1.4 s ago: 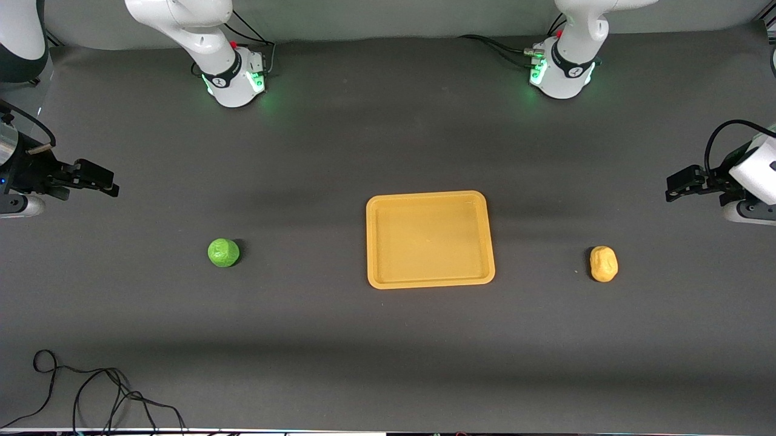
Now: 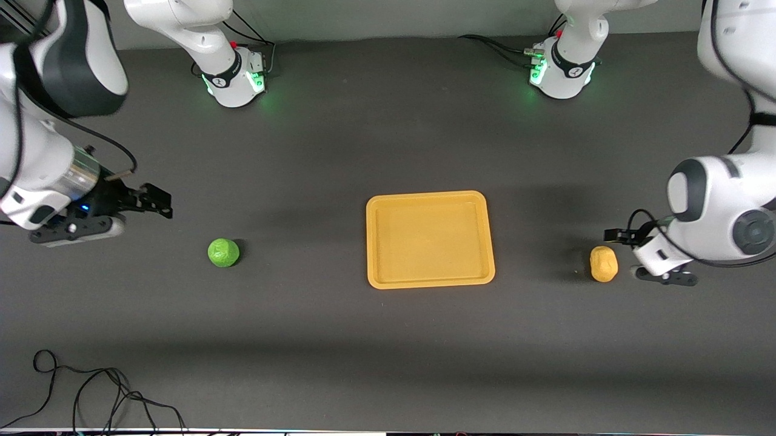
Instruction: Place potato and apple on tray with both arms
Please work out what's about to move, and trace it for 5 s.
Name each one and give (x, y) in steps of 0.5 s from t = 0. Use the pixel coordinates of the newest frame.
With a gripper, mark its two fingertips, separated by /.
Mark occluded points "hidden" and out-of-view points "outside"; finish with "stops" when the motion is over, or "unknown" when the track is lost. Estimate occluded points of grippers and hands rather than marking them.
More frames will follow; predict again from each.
green apple: (223, 252) (223, 252) (223, 252) (223, 252) (200, 247) (173, 241) (226, 234) (317, 223) (387, 214) (418, 210) hidden
yellow potato: (603, 263) (603, 263) (563, 256) (517, 247) hidden hidden (472, 235) stops
robot's left gripper: (609, 238)/(639, 241) (595, 251)/(624, 256) (592, 264)/(611, 267) (515, 250)/(535, 250) (458, 233)/(477, 233) (465, 234)/(487, 233) (472, 239)/(504, 237) (567, 236)/(610, 236) (656, 207)/(705, 211) (656, 200)/(704, 207) (654, 196)/(701, 203)
robot's right gripper: (126, 222)/(169, 215) (167, 258)/(203, 252) (198, 256)/(230, 251) (210, 256)/(238, 251) (209, 263)/(231, 260) (155, 245)/(183, 240) (214, 236)/(244, 233) (301, 230)/(330, 231) (391, 202)/(418, 204) (408, 224)/(431, 225) (410, 234)/(432, 235)

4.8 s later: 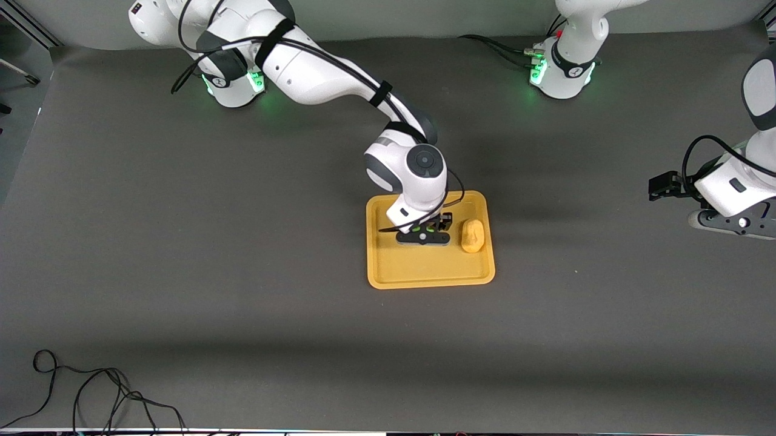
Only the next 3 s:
robot's left gripper: (653, 196)/(701, 203) (658, 196)/(705, 202) (659, 196)/(707, 202) (660, 205)/(707, 210) (668, 211)/(716, 216) stops
robot's right gripper: (410, 232)/(433, 233) (408, 238)/(436, 239) (387, 218)/(425, 221) (268, 206)/(314, 211) (124, 196)/(171, 198) (66, 199)/(112, 200) (59, 202)/(106, 202)

